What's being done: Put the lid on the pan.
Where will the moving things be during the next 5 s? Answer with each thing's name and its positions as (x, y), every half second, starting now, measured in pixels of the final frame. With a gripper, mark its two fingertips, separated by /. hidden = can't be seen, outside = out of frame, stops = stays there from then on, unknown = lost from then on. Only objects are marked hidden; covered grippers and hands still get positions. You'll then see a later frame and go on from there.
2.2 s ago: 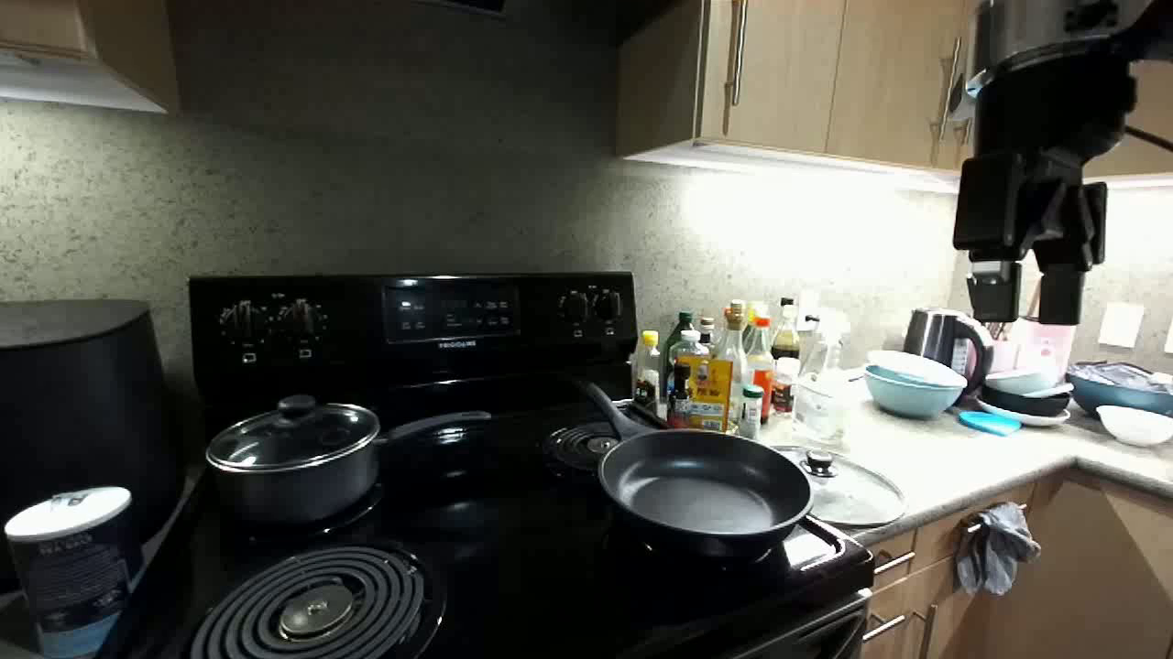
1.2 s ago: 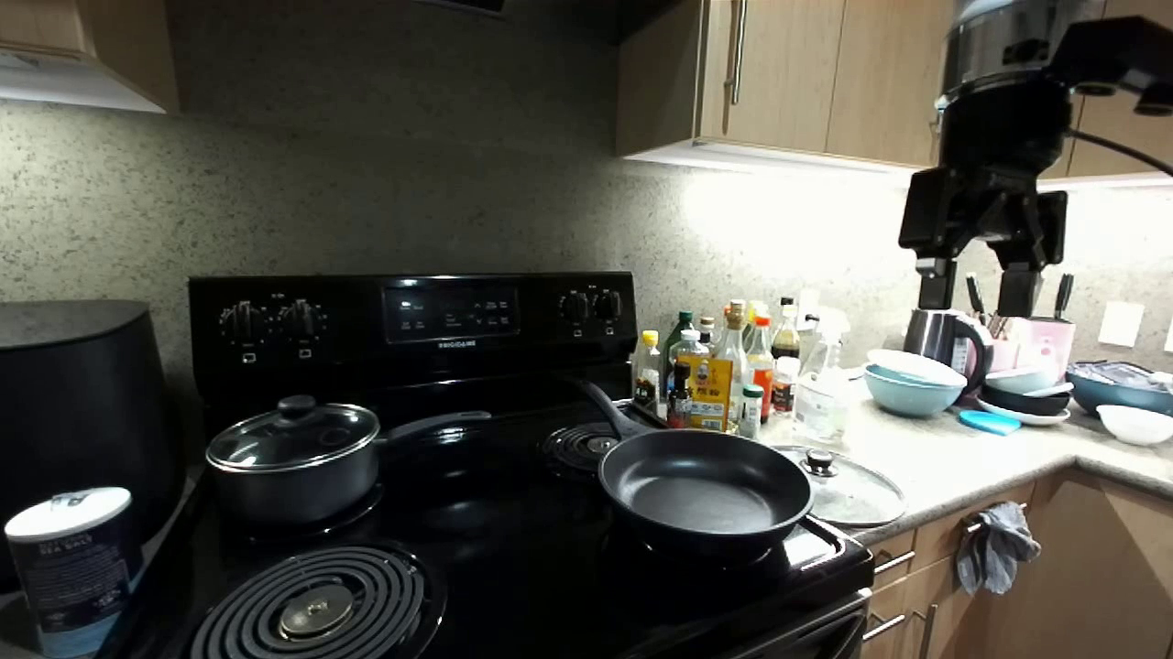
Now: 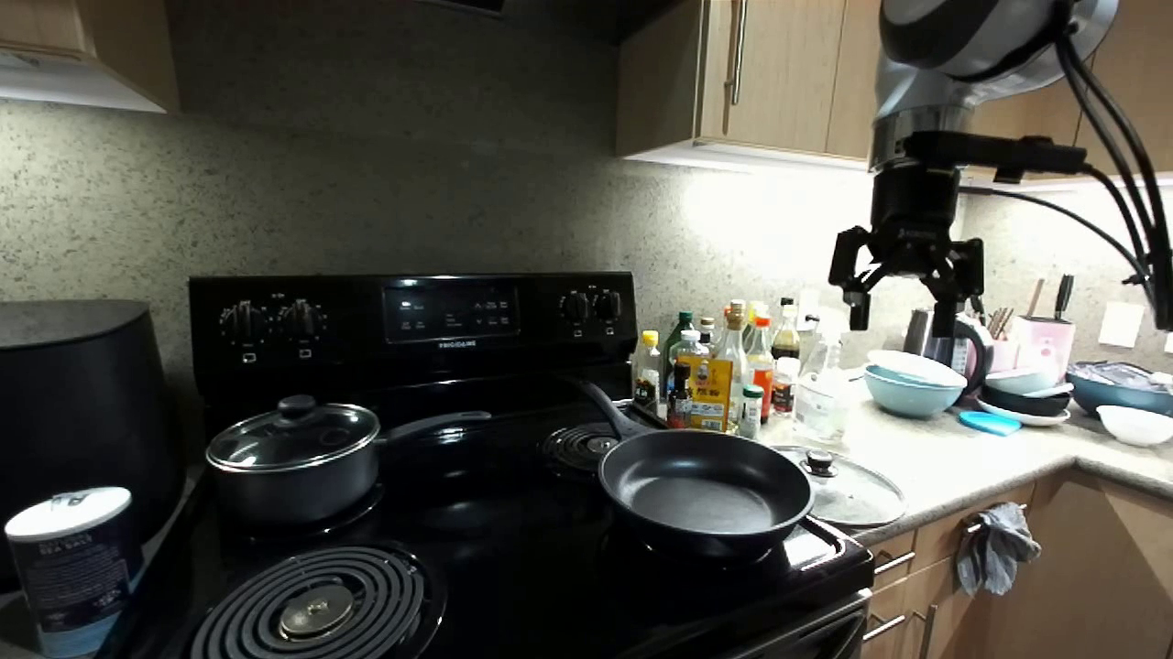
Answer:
gripper: (943, 338)/(864, 332) (906, 365)/(828, 358) (902, 364)/(824, 356) (889, 379)/(818, 368) (887, 383)/(817, 373) (928, 403)/(859, 409) (924, 408)/(856, 415) (874, 422)/(814, 421) (861, 431)/(804, 426) (852, 439)/(797, 435) (848, 452)/(793, 448)

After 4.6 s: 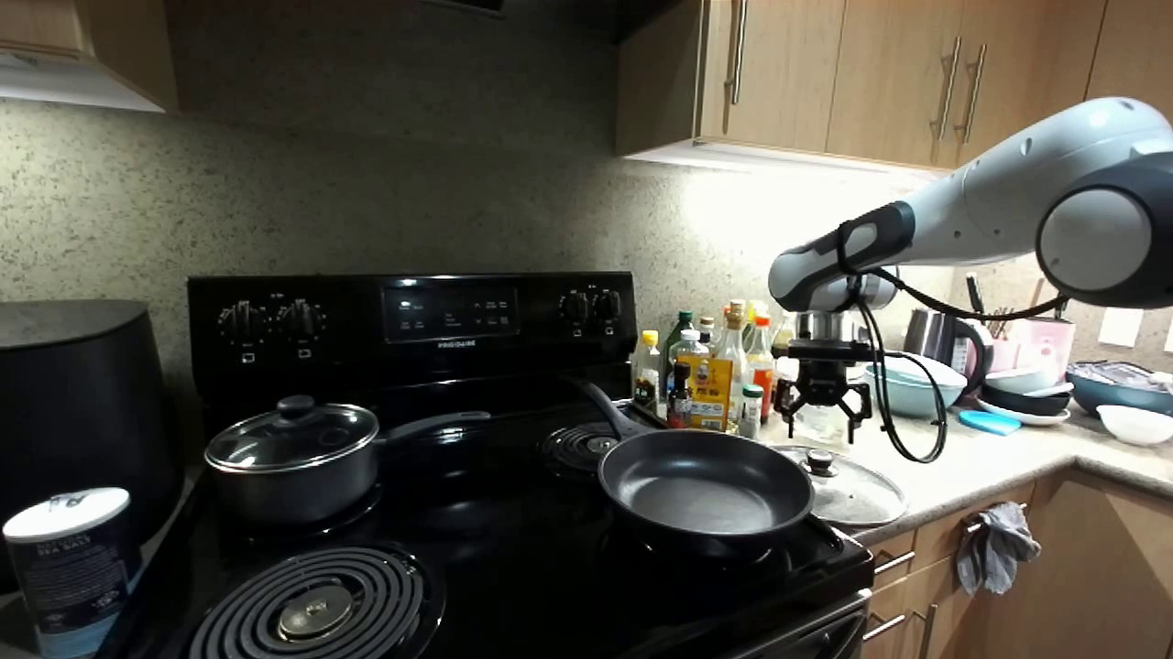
gripper: (850, 443)/(795, 439) (847, 452)/(793, 448) (843, 458)/(789, 454) (849, 465)/(795, 461) (841, 464)/(810, 461) (838, 461)/(813, 459) (839, 454)/(790, 449) (844, 454)/(791, 451) (851, 463)/(798, 459) (852, 464)/(798, 460) (861, 469)/(805, 466)

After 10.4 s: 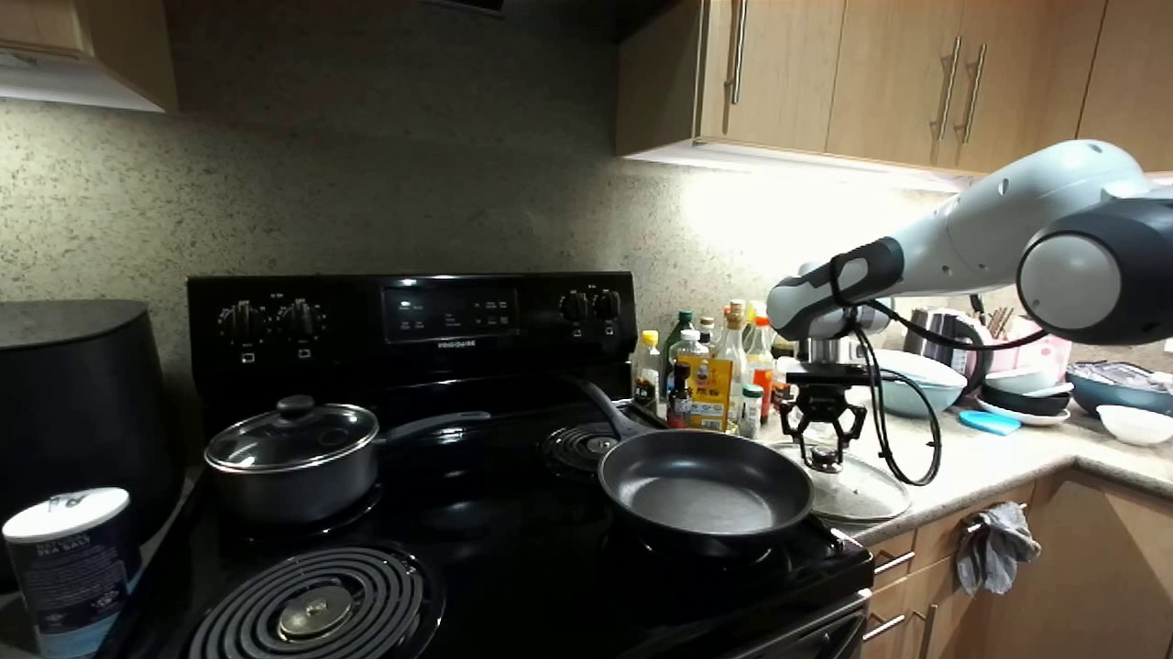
gripper: (840, 462)/(807, 459) (837, 461)/(810, 458) (841, 460)/(805, 456) (840, 445)/(789, 438) (836, 440)/(786, 431) (839, 449)/(788, 442) (848, 456)/(798, 450) (847, 456)/(797, 450) (846, 428)/(796, 423) (868, 441)/(816, 439) (856, 450)/(808, 451)

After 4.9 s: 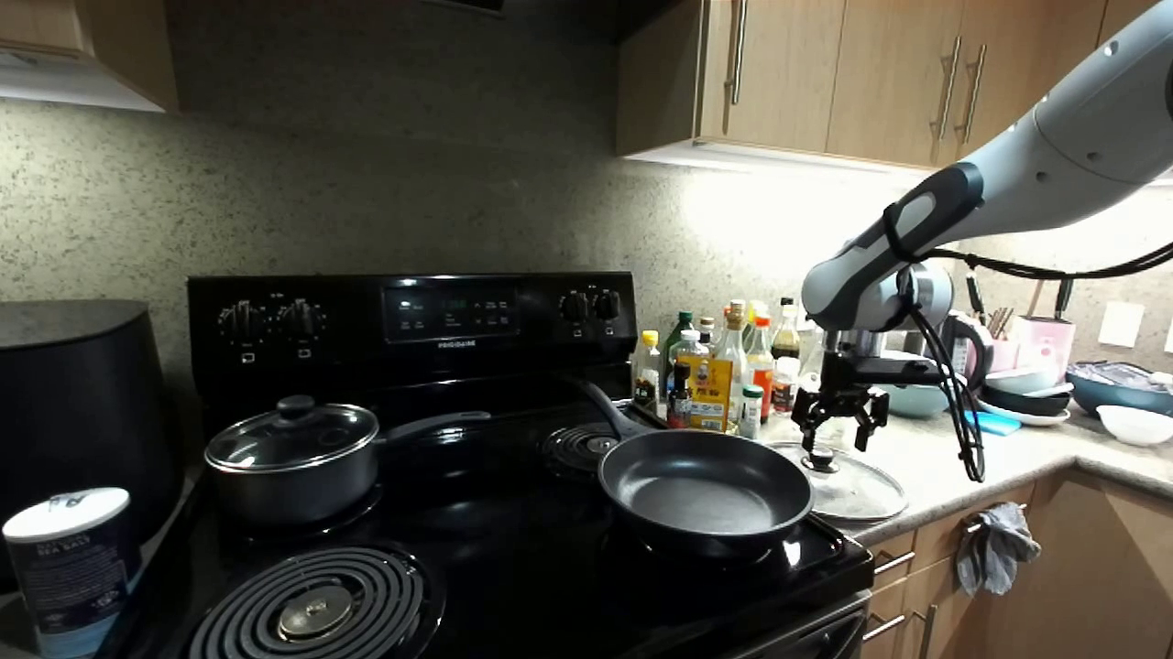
gripper: (859, 450)/(810, 450) (845, 447)/(801, 449) (840, 456)/(797, 458) (839, 453)/(796, 455) (844, 470)/(800, 471) (841, 465)/(798, 466) (836, 453)/(793, 454) (842, 462)/(799, 464) (835, 459)/(805, 460) stops

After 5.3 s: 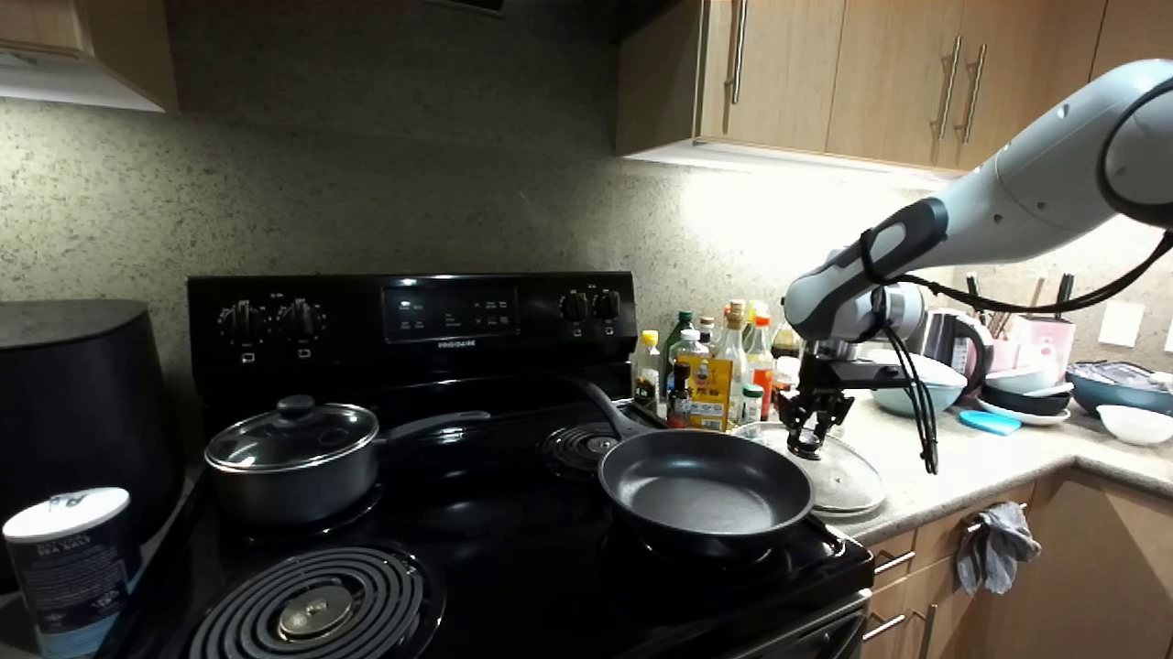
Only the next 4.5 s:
glass lid with black knob: (805, 467) (810, 467) (808, 444) (813, 431) (822, 429) (847, 421) (863, 419) (842, 393) (819, 388) (800, 398)
gripper: (817, 446)/(795, 447) (823, 446)/(800, 447) (819, 433)/(797, 434) (831, 397)/(807, 398) (831, 416)/(807, 417) (859, 392)/(833, 394) (874, 393)/(847, 393) (852, 369)/(825, 369) (821, 355)/(795, 356) (809, 367)/(784, 369)

